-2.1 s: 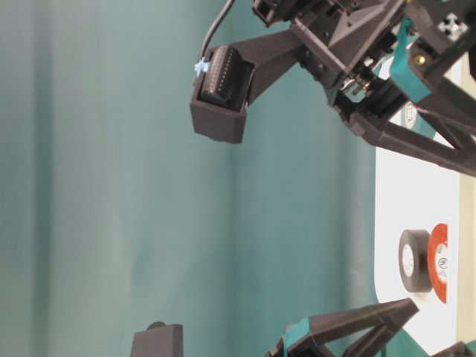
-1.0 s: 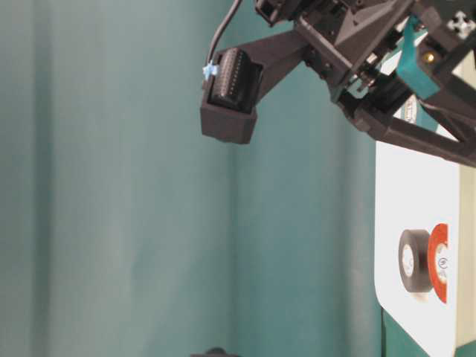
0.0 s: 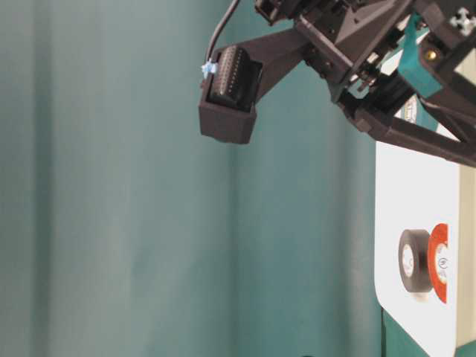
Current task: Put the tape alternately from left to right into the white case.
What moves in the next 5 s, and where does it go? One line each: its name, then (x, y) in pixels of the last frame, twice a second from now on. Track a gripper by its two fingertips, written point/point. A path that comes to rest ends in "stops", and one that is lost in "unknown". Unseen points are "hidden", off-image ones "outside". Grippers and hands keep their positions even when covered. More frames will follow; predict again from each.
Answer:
yellow tape roll: hidden hidden hidden (472, 356) (432, 314) (404, 243) (410, 215) (422, 199) (435, 182) (437, 177) (437, 176)
robot's left gripper: outside outside outside outside (404, 305)/(408, 308) (377, 230)/(380, 231) (372, 186)/(376, 186) (385, 182)/(389, 182) (368, 184)/(401, 184) (369, 195)/(403, 197) (392, 216)/(434, 233)

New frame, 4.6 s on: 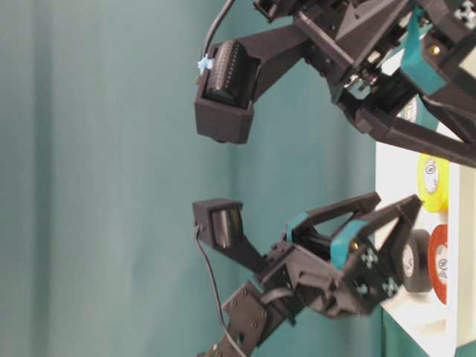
robot's left gripper: (372, 196)/(408, 201) (398, 223)/(441, 241) (439, 261)/outside (452, 284)/outside (451, 284)/outside (452, 284)/outside (455, 285)/outside (448, 276)/outside (448, 276)/outside (448, 276)/outside (450, 278)/outside

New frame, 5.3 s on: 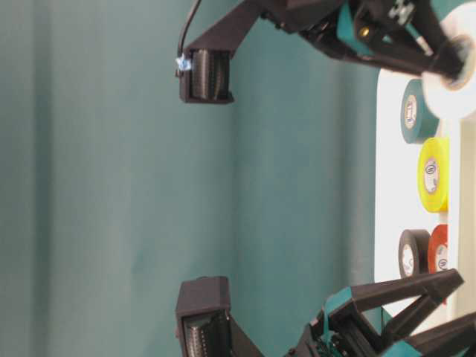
yellow tape roll: (437, 176) (437, 176) (437, 176) (437, 181) (436, 186) stops
white tape roll: (463, 63) (413, 92) (408, 84) (423, 94) (439, 104) (444, 106) stops
robot's left gripper: (451, 278)/outside (456, 281)/outside (459, 284)/outside (460, 284)/outside (461, 285)/outside (460, 284)/outside (460, 284)/outside (460, 284)/outside (464, 286)/outside outside outside
robot's right gripper: (440, 84)/(424, 80) (389, 103)/(380, 95) (391, 92)/(383, 83) (395, 99)/(387, 90) (402, 106)/(384, 85) (414, 114)/(398, 97) (423, 118)/(405, 108) (467, 98)/(437, 99) outside/(459, 85) outside/(459, 85) outside/(469, 83)

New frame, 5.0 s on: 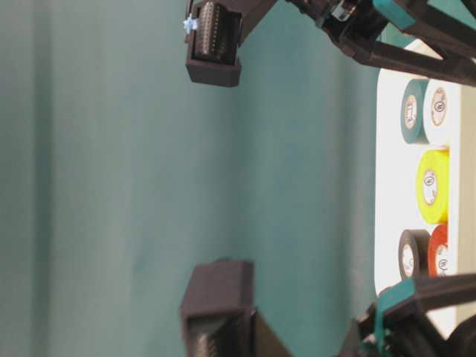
blue tape roll: hidden hidden hidden hidden hidden hidden hidden hidden hidden (402, 215) (373, 202)
robot's left gripper: outside outside outside outside outside outside outside outside (433, 226)/(436, 226) (378, 218)/(380, 217) (351, 208)/(352, 206)
robot's right gripper: outside/(469, 83) outside outside outside stops

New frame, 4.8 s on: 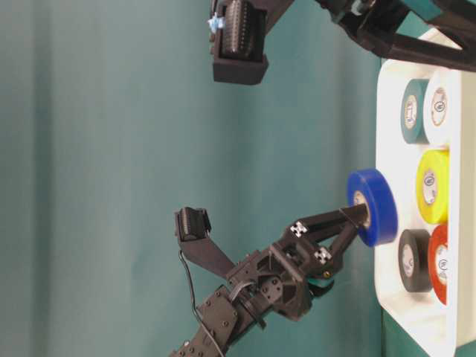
blue tape roll: (372, 208) (374, 192) (381, 196) (407, 196) stops
robot's left gripper: (355, 215)/(356, 213) (355, 198)/(356, 196) (358, 203)/(362, 198) (356, 210)/(368, 193) (358, 222)/(371, 208) (369, 249)/(387, 243) (396, 258)/(422, 263) (433, 278)/(468, 296) (460, 305)/outside (451, 316)/outside outside
robot's right gripper: outside outside outside outside outside outside outside outside outside outside outside/(450, 52)

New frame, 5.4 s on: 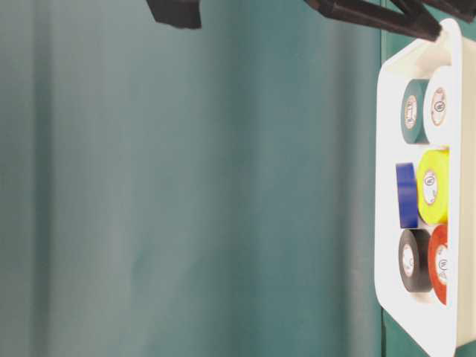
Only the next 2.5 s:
robot's right gripper: (463, 18)/(429, 37) outside/(412, 14) outside outside outside outside

